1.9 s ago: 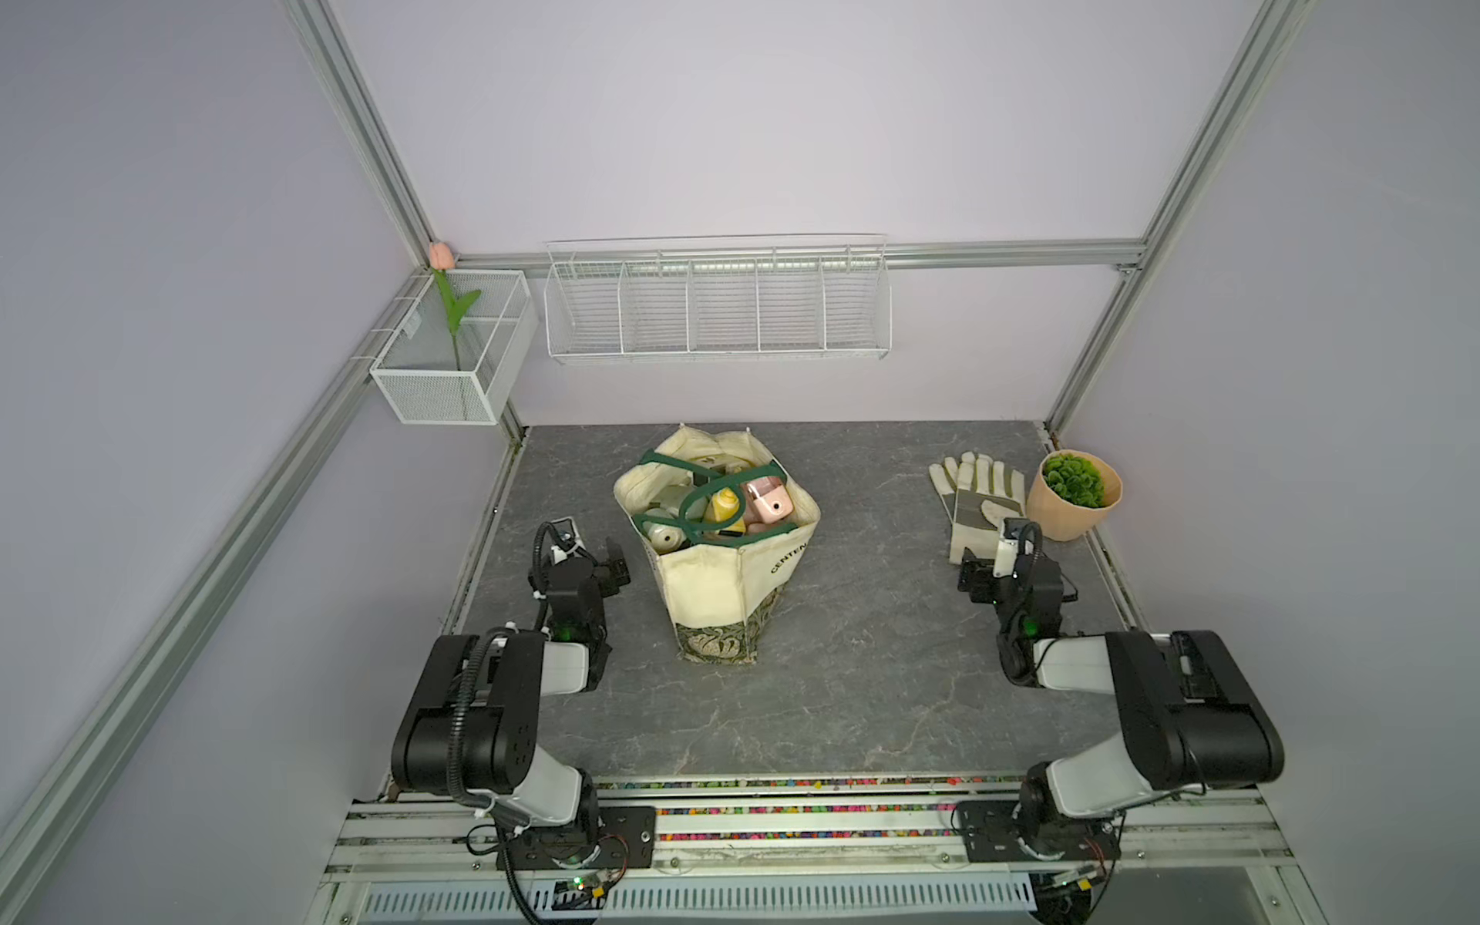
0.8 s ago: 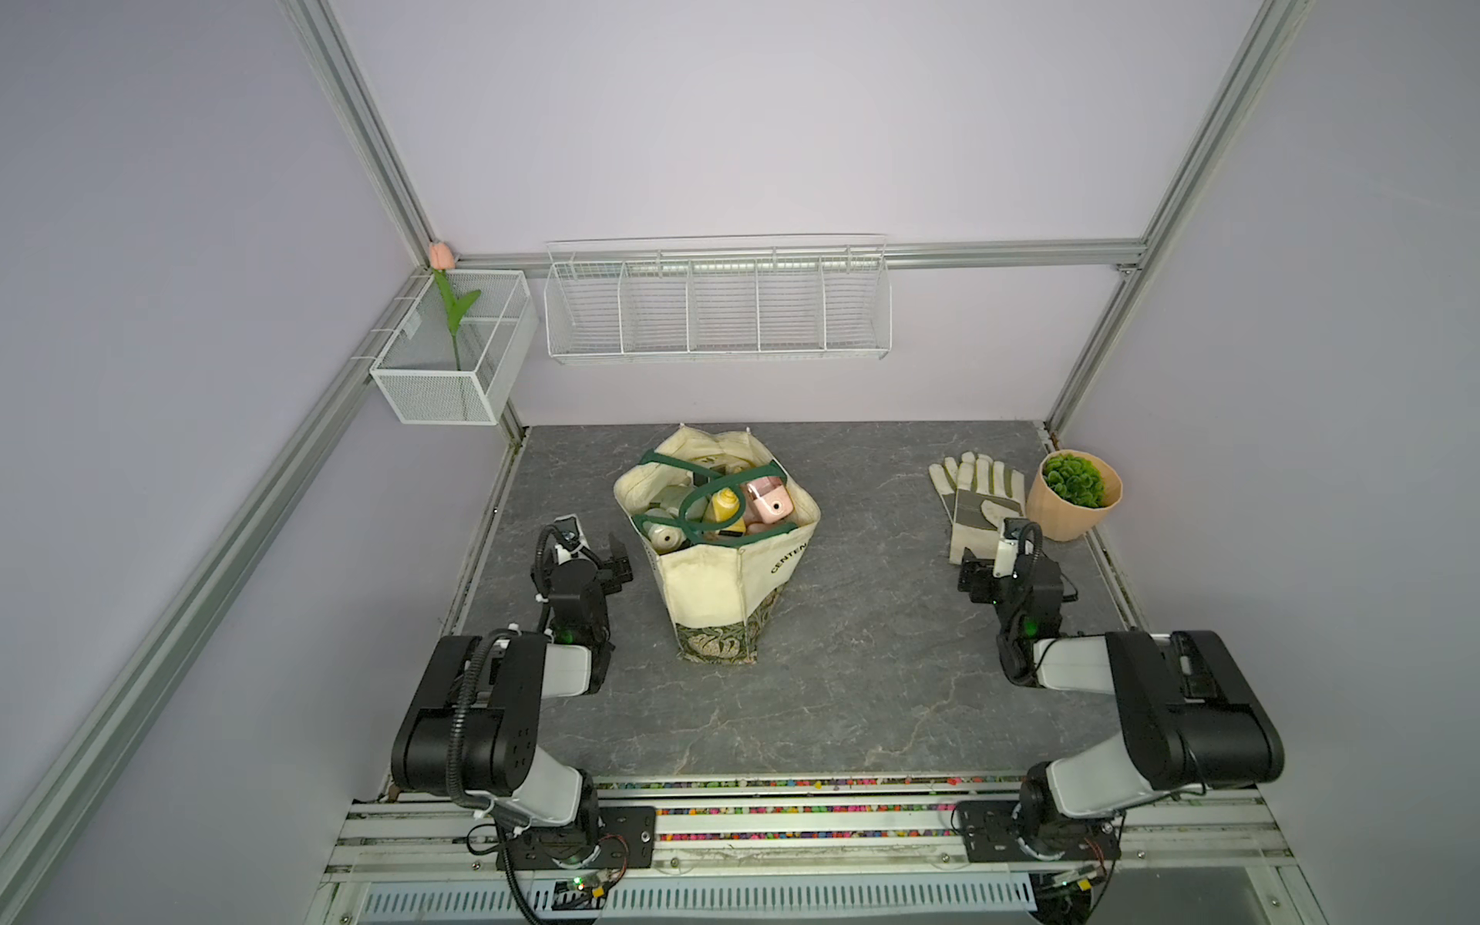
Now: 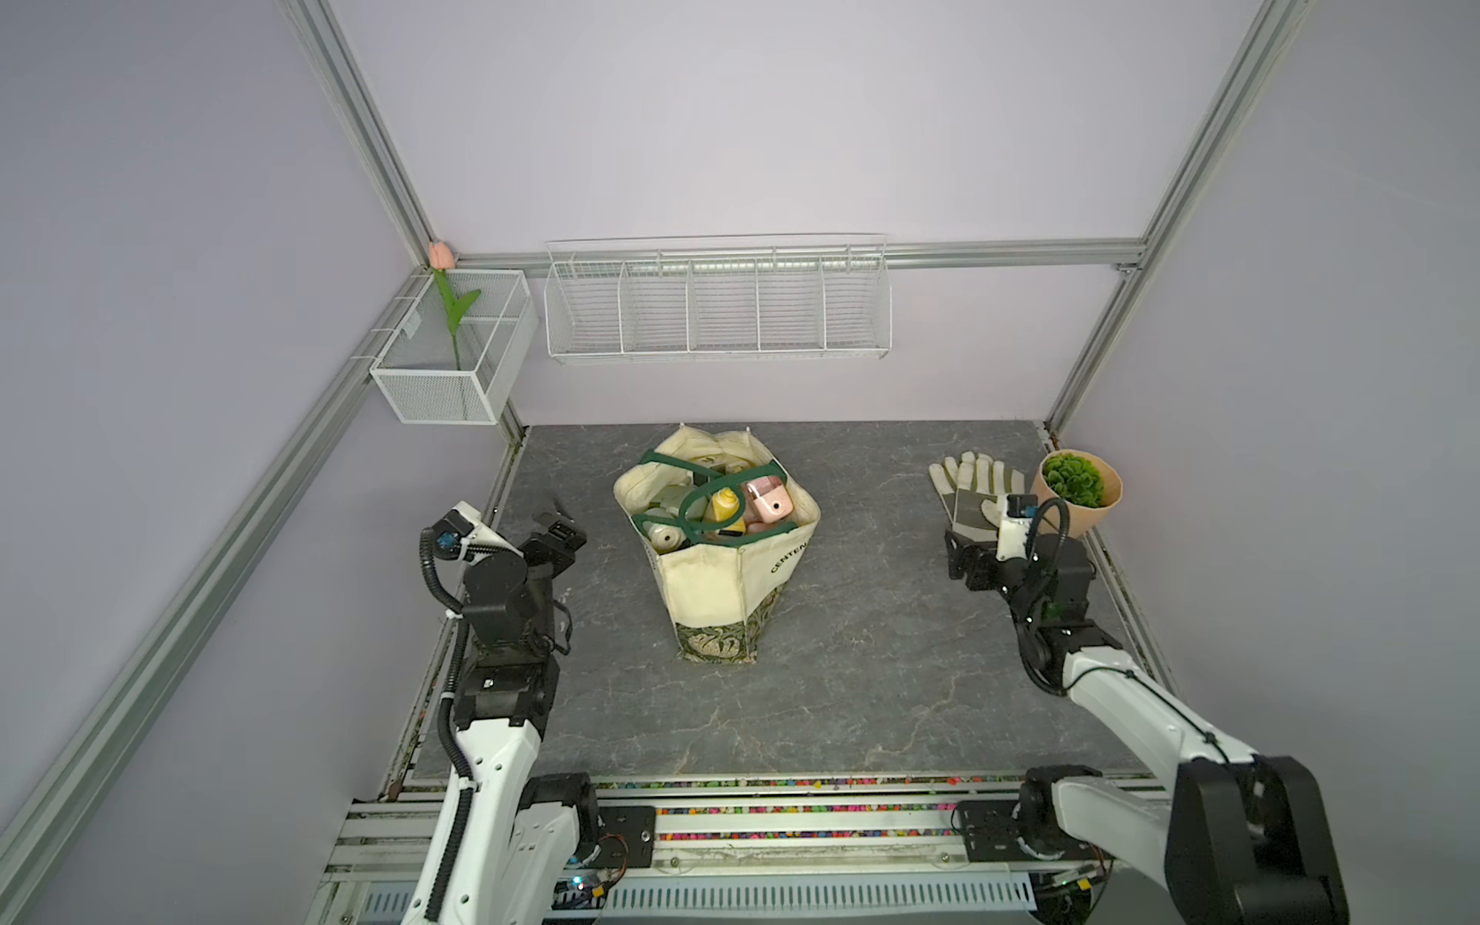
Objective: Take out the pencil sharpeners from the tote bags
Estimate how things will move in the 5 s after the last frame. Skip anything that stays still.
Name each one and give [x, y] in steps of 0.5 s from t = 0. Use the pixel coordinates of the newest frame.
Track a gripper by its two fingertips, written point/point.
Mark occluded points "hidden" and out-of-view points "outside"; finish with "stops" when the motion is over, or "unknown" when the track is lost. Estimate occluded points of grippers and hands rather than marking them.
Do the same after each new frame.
robot's left gripper: [502, 535]/[550, 496] [531, 529]/[576, 492] [574, 534]/[615, 502] [599, 523]/[631, 495] [627, 512]/[629, 511] stops
robot's right gripper: [946, 532]/[995, 530] [981, 501]/[1026, 514] [955, 482]/[1001, 495] [845, 483]/[887, 485] [799, 513]/[832, 509] [789, 532]/[820, 524] [735, 473]/[773, 450] [735, 511]/[754, 465] [715, 484]/[718, 475] [822, 441]/[834, 430] [905, 517]/[961, 510]

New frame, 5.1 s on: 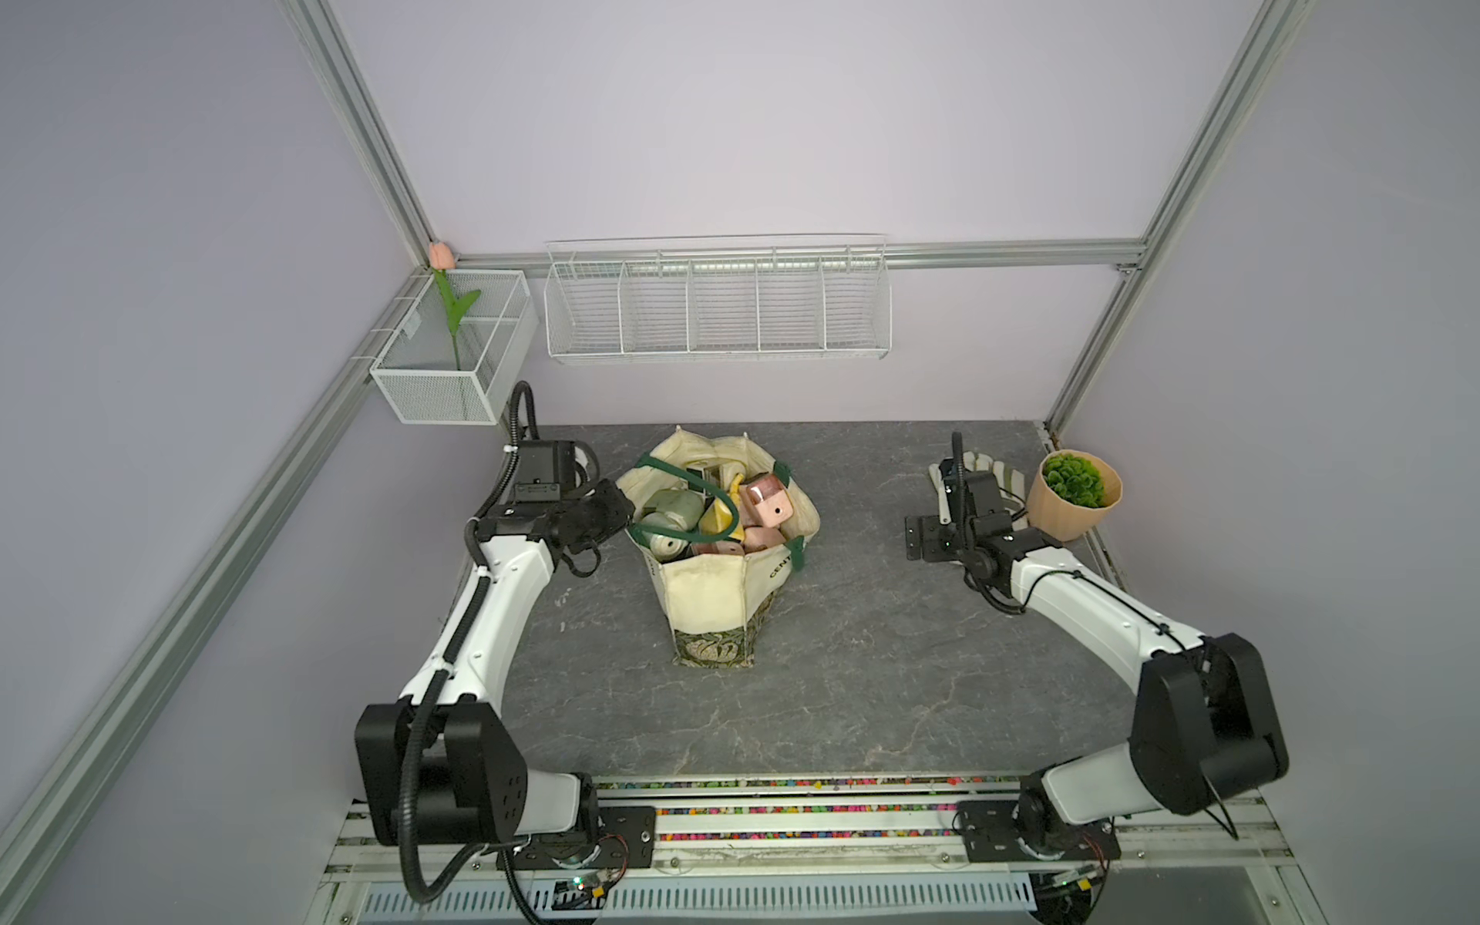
robot's left gripper: [621, 514]/[632, 507] [628, 452]/[659, 437] [667, 483]/[693, 467] [710, 462]/[712, 461] [659, 455]/[660, 453] [634, 462]/[635, 461] [527, 489]/[562, 445] [439, 546]/[489, 491] [546, 554]/[578, 512] [586, 552]/[616, 518] [606, 518]/[606, 518]
robot's right gripper: [911, 530]/[967, 526] [891, 523]/[946, 518] [886, 530]/[941, 525] [882, 534]/[934, 528] [815, 532]/[859, 515] [704, 497]/[732, 482] [614, 533]/[638, 508] [566, 602]/[586, 560] [712, 514]/[754, 471] [767, 517]/[807, 497] [777, 526]/[779, 525]

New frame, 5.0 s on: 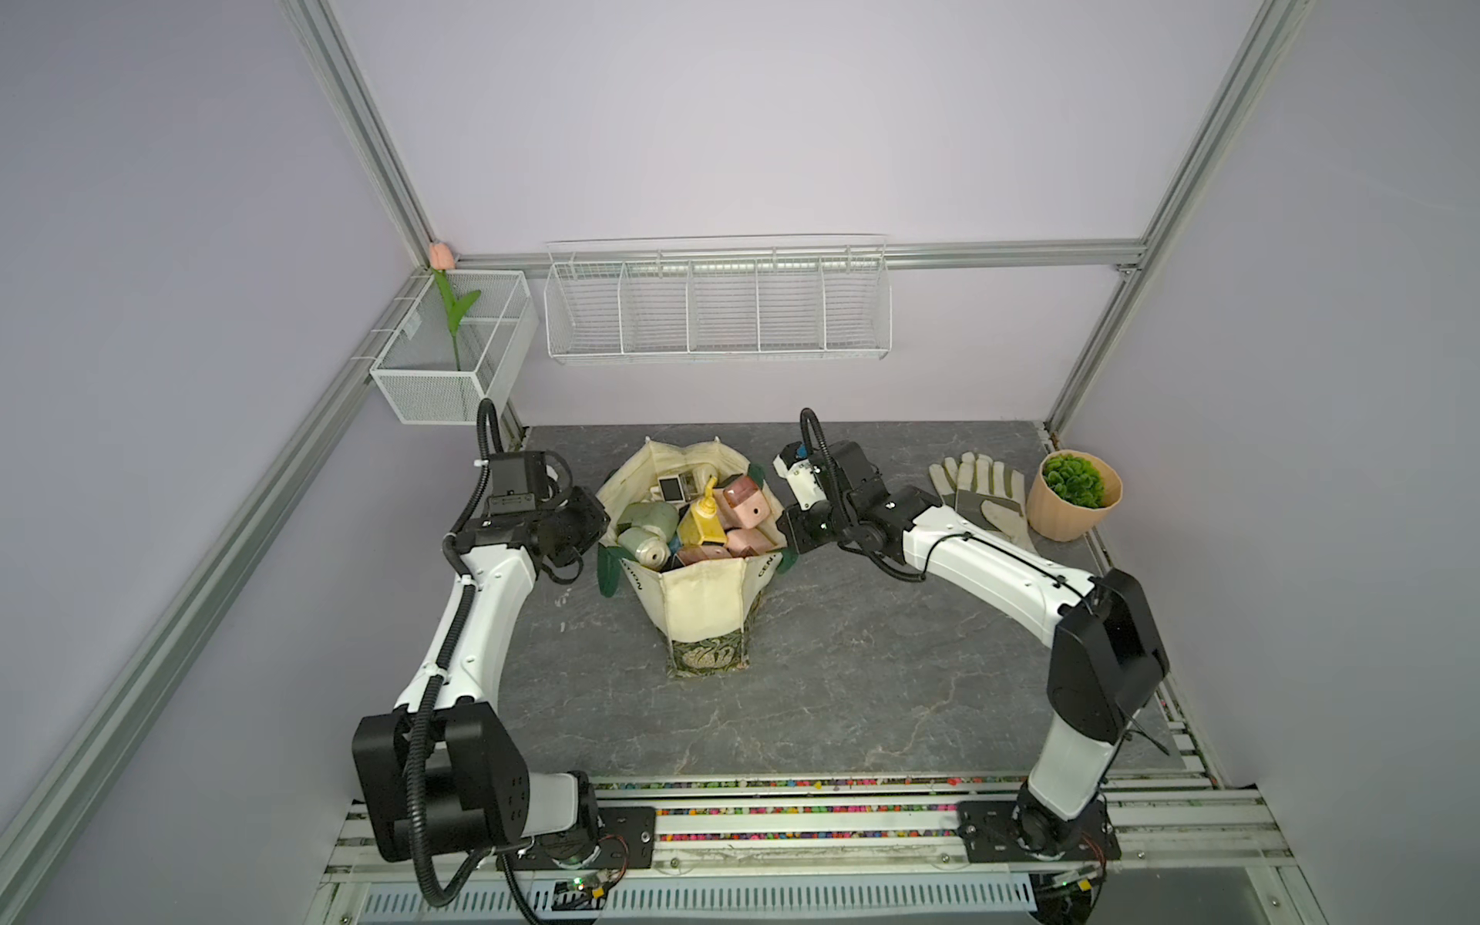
beige pencil sharpener: [673, 488] [678, 488] [702, 492] [717, 499] [719, 498] [719, 497] [719, 497] [720, 494] [731, 479] [768, 468] [804, 458]
pale green pencil sharpener: [645, 543] [631, 534] [650, 536] [668, 545] [671, 546] [671, 546] [671, 546] [672, 547] [678, 553] stops
yellow pencil sharpener: [701, 525] [687, 539] [697, 551] [708, 557] stops
robot's left gripper: [606, 518]/[606, 518] [609, 486]/[609, 486] [633, 482]/[633, 482] [650, 484]/[650, 484] stops
robot's right gripper: [777, 526]/[779, 525] [732, 575]/[741, 569] [758, 563]/[790, 537] [725, 547]/[759, 521] [731, 527]/[760, 491] [719, 523]/[743, 485] [709, 507]/[727, 477] [718, 505]/[731, 481] [720, 488]/[733, 462] [803, 427]/[822, 413] [807, 440]/[827, 433]

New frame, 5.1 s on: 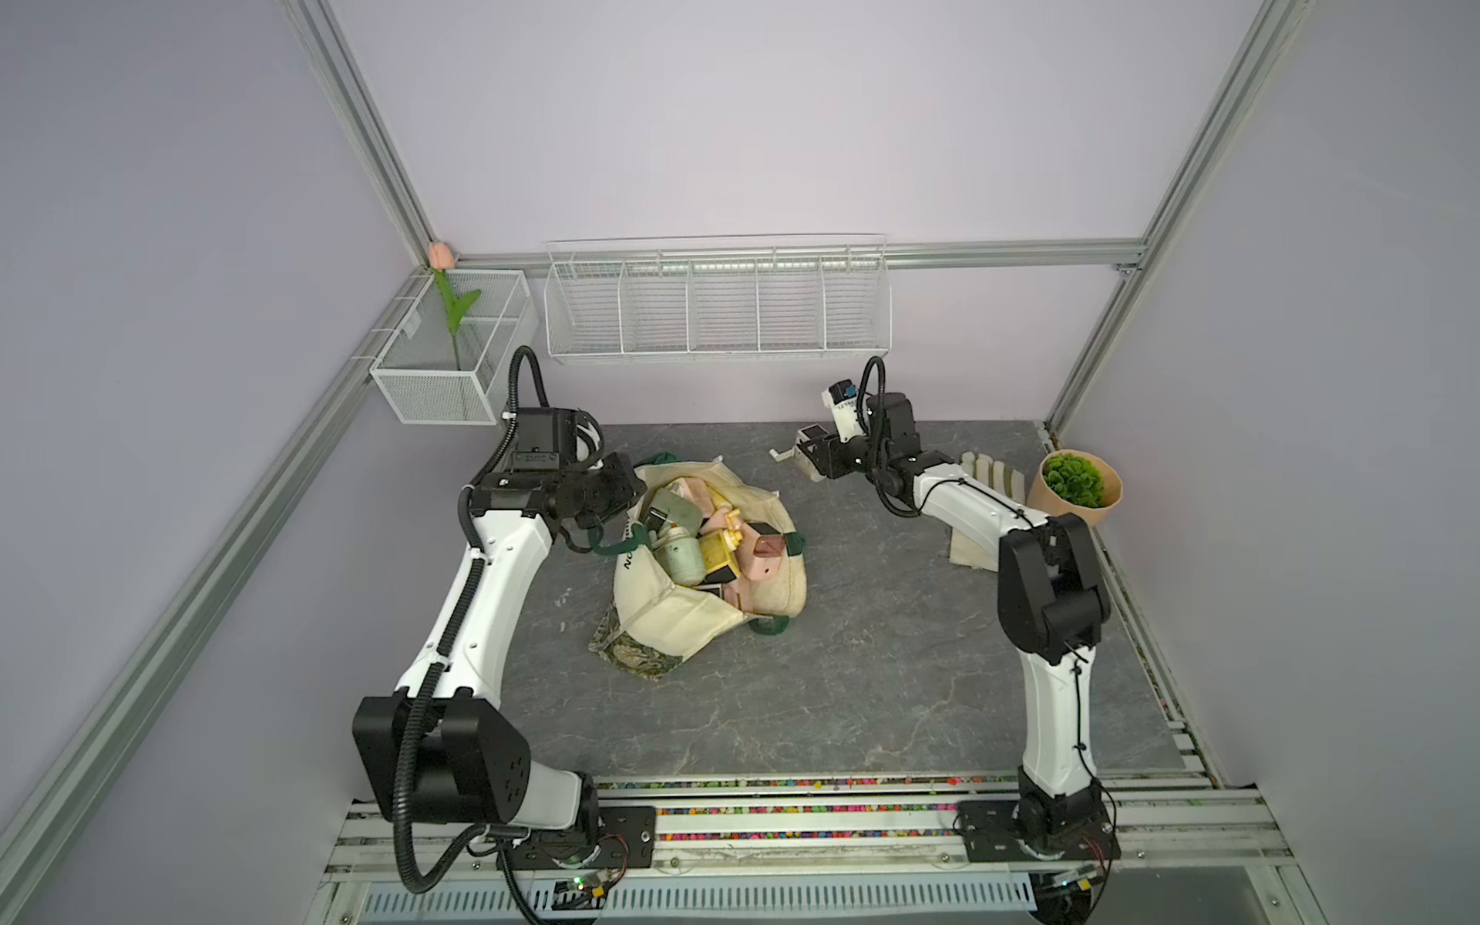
cream tote bag with green handles: [698, 567] [698, 567] [698, 567] [698, 567] [698, 567] [689, 567] [660, 570] stops
beige pencil sharpener: [812, 456] [795, 474] [789, 486] stops
pale green pencil sharpener: [682, 557] [682, 557] [682, 557] [682, 557] [682, 557] [673, 561] [642, 577] [631, 581] stops
yellow pencil sharpener: [719, 555] [719, 555] [719, 555] [719, 555] [719, 555] [711, 559] [685, 574] [678, 577] [678, 573] hidden hidden
robot's right gripper: [802, 446]/[822, 439] [780, 462]/[799, 456] [772, 471]/[799, 461] [786, 472]/[818, 460] [796, 470]/[821, 456] [728, 593]/[741, 577] [653, 665]/[662, 641] [686, 603]/[708, 567] [640, 596]/[670, 572] [603, 588]/[643, 576] [609, 576]/[650, 564]

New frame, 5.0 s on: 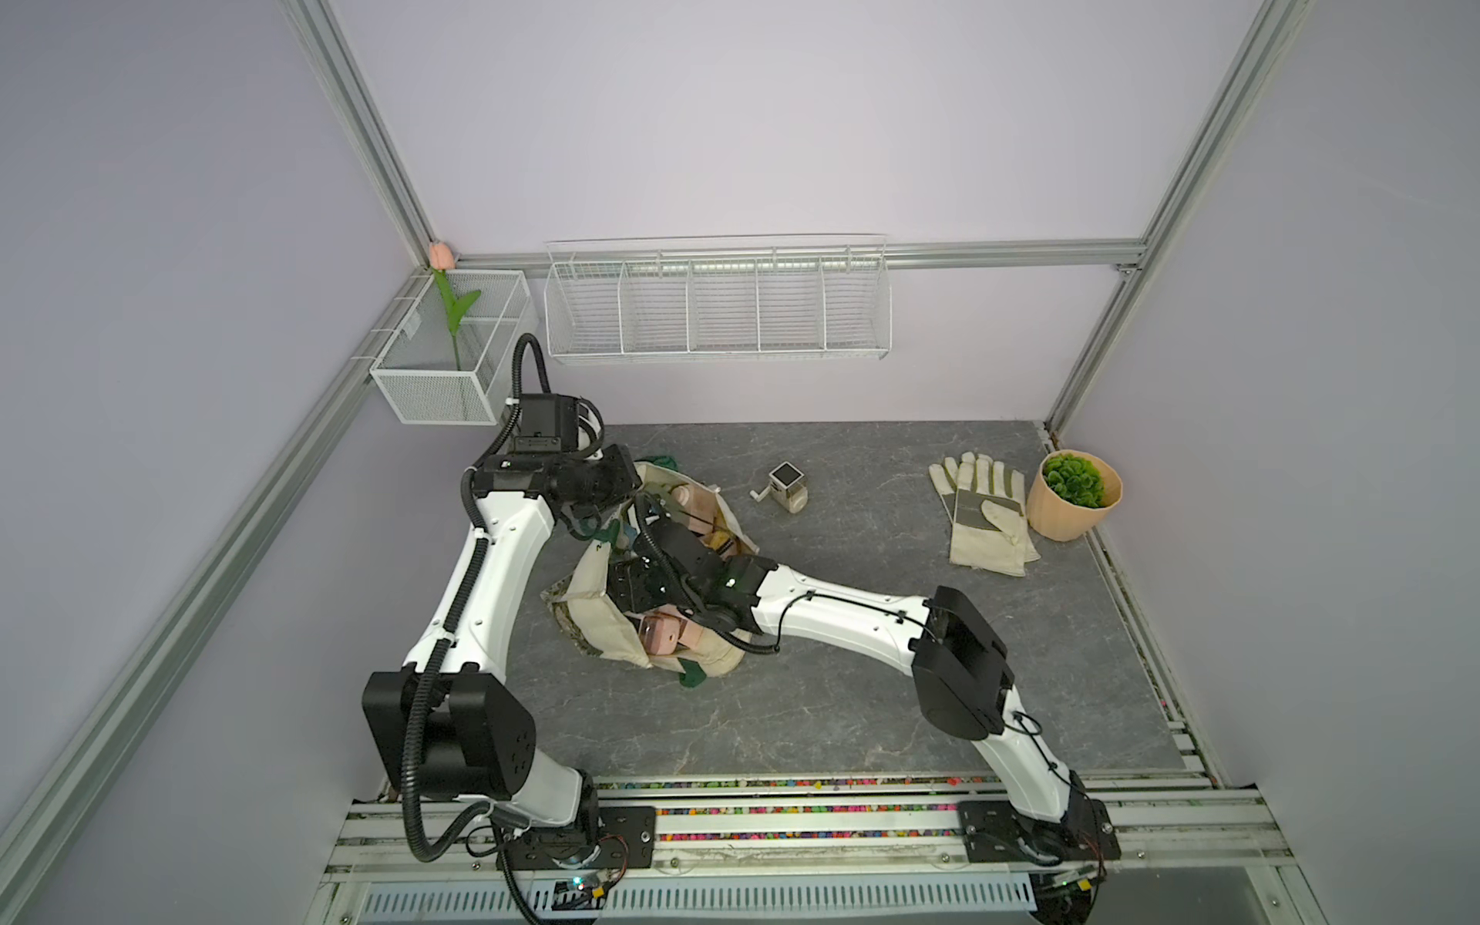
pale green pencil sharpener: [631, 585] [643, 590] [708, 563] [807, 513] [835, 481] [830, 485] [828, 495] [828, 514] [830, 520] [826, 517] [824, 503]
robot's right gripper: [607, 577]/[649, 565] [621, 584]/[651, 570] [655, 572]/[683, 550] [780, 502]/[812, 488] [815, 469]/[846, 462] [815, 477]/[843, 471] [812, 486]/[840, 479] [806, 484]/[842, 476] [815, 487]/[858, 475] [839, 535]/[860, 530] [819, 523]/[835, 520]

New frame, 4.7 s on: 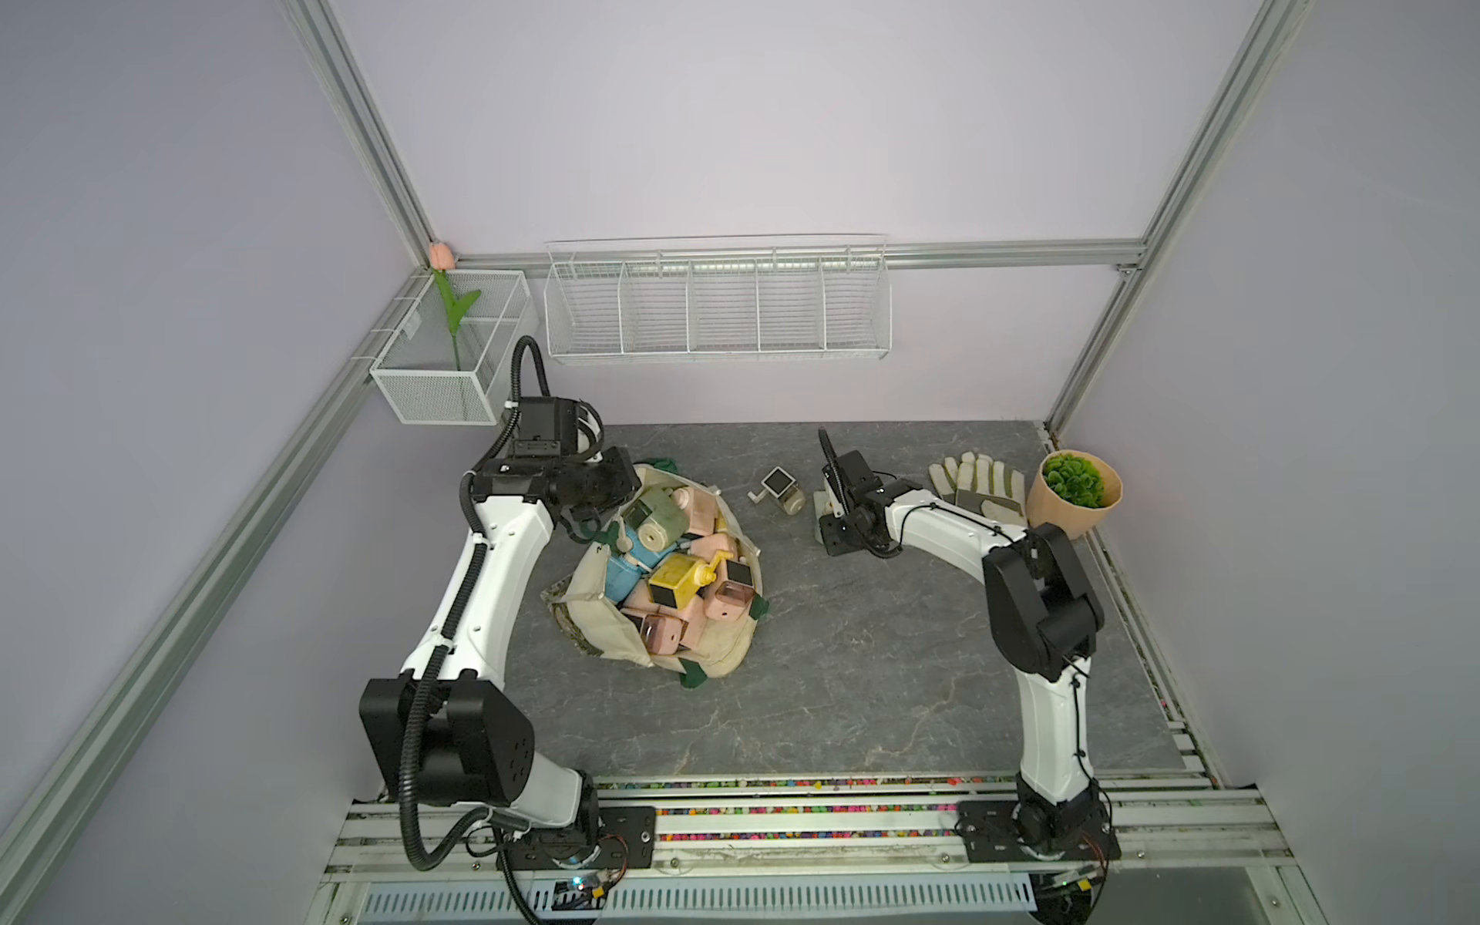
yellow pencil sharpener: [678, 578] [678, 578] [678, 578] [678, 578] [678, 578] [678, 578] hidden hidden hidden hidden [786, 488]
robot's right gripper: [830, 540]/[849, 536] [815, 518]/[834, 514] [760, 541]/[791, 514] [715, 641]/[723, 583] [695, 632]/[688, 577] [672, 609]/[668, 563] [661, 591]/[660, 554] [651, 575]/[655, 544] [659, 577]/[664, 548] [668, 562]/[678, 531] [773, 498]/[795, 477]

